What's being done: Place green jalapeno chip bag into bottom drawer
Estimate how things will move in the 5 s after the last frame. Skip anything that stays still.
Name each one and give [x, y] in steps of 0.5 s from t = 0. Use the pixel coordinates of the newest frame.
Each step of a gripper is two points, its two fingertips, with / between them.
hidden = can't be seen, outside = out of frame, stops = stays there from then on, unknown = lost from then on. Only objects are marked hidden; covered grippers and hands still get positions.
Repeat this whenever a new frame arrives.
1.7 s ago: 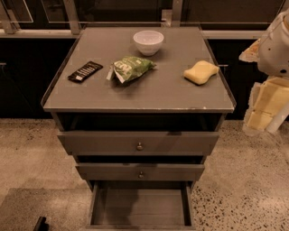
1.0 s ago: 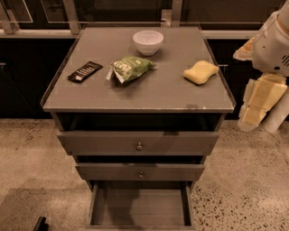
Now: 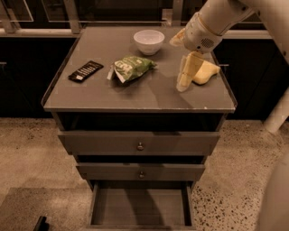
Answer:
green jalapeno chip bag: [131, 69] [130, 69] [120, 69] [110, 69] [109, 71] [107, 72] [111, 73] [108, 71] [88, 62] [66, 59] [58, 61]
robot gripper: [181, 89]/[170, 42] [151, 92]/[139, 52] [131, 94]/[120, 57] [119, 93]/[111, 60] [116, 86]/[111, 64] [114, 81]/[112, 67] [118, 78]/[116, 65] [117, 71]/[115, 60] [100, 61]/[100, 48] [79, 57]/[81, 44] [70, 60]/[73, 47]

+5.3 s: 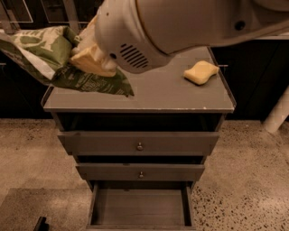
green jalapeno chip bag: [59, 61] [94, 95] [128, 128] [138, 141] [140, 149] [152, 171] [163, 188] [161, 189] [165, 189] [168, 189] [171, 190]
robot gripper: [70, 60]/[74, 47] [107, 97]/[110, 82] [143, 134]/[147, 117] [154, 151]/[158, 134] [157, 159]/[160, 142] [165, 185]/[169, 170] [173, 203]/[177, 189] [171, 204]/[175, 190] [173, 201]/[177, 189] [175, 199]/[179, 188] [177, 197]/[181, 187]

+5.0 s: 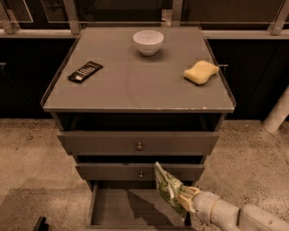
green jalapeno chip bag: [171, 190] [170, 191] [164, 191] [159, 194] [158, 196] [158, 197] [157, 199] [157, 202] [157, 203] [154, 203] [146, 204]
robot gripper: [177, 197]/[181, 187] [176, 198]/[180, 188] [170, 199]/[173, 190] [163, 201]/[166, 192] [161, 202]/[164, 194] [161, 203]/[164, 196] [161, 205]/[163, 198] [160, 204]/[163, 199] [160, 204]/[163, 200] [158, 203]/[163, 200] [154, 203]/[164, 200]

